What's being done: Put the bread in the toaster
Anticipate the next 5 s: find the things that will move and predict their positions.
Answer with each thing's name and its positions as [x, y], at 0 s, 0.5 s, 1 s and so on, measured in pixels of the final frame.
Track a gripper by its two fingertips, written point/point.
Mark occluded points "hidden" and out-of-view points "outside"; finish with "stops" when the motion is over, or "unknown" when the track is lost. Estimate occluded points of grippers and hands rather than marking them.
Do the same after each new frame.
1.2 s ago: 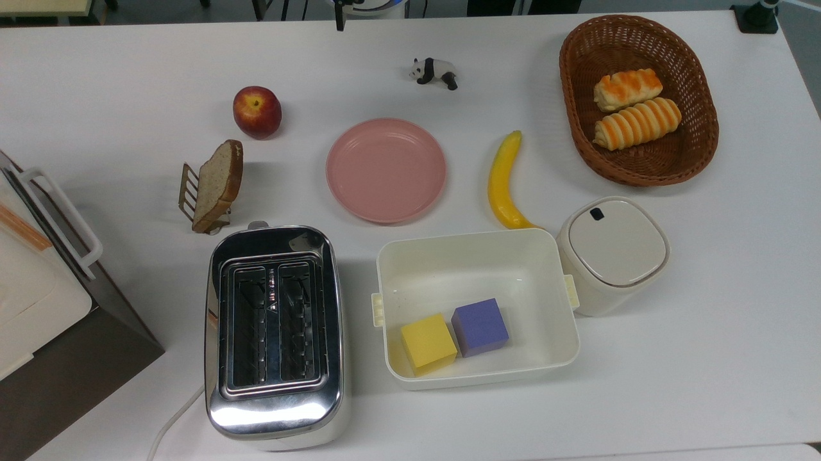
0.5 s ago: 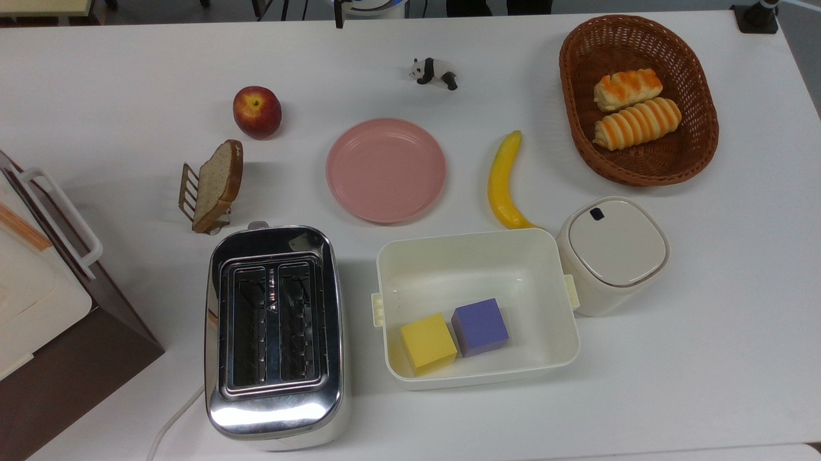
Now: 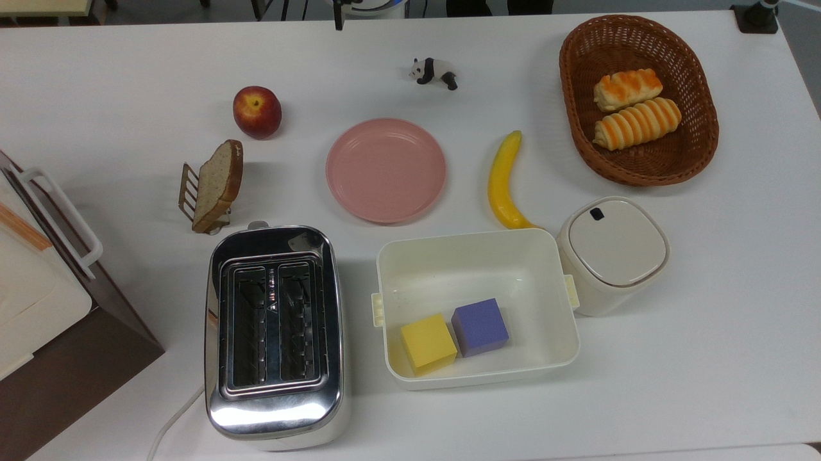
bread slice: [218, 187] [218, 187] [218, 187] [218, 187] [218, 187] [216, 186] [210, 191] [201, 191] [185, 193] [223, 211] [297, 236]
gripper: [265, 14]/[338, 24] [237, 64]/[305, 80] [204, 132]/[267, 150] [208, 151]/[268, 168] [207, 158]/[264, 173] [231, 168]/[241, 170] [227, 169]/[235, 172] [207, 163]/[216, 167] [193, 146]/[203, 150] [223, 174]/[235, 178] [314, 192]/[326, 194]

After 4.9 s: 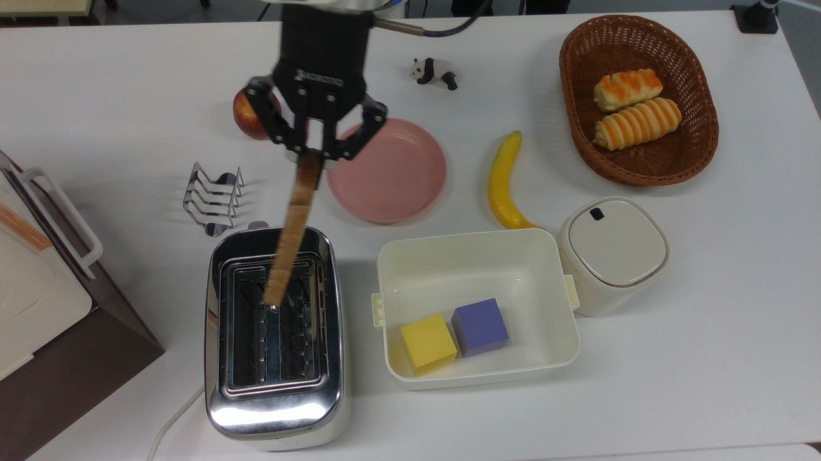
bread slice: [293, 228] [311, 263] [300, 270] [290, 270] [279, 271] [282, 272] [295, 275] [289, 311] [304, 316] stops
gripper: [302, 185]/[315, 188] [321, 226]/[333, 228] [306, 229]/[318, 231] [297, 229]/[308, 231] [282, 228]/[294, 231] [287, 232]/[299, 234] [299, 236]/[310, 238] [272, 226]/[335, 238] [256, 190]/[332, 208] [259, 28]/[335, 50] outside/[352, 9]

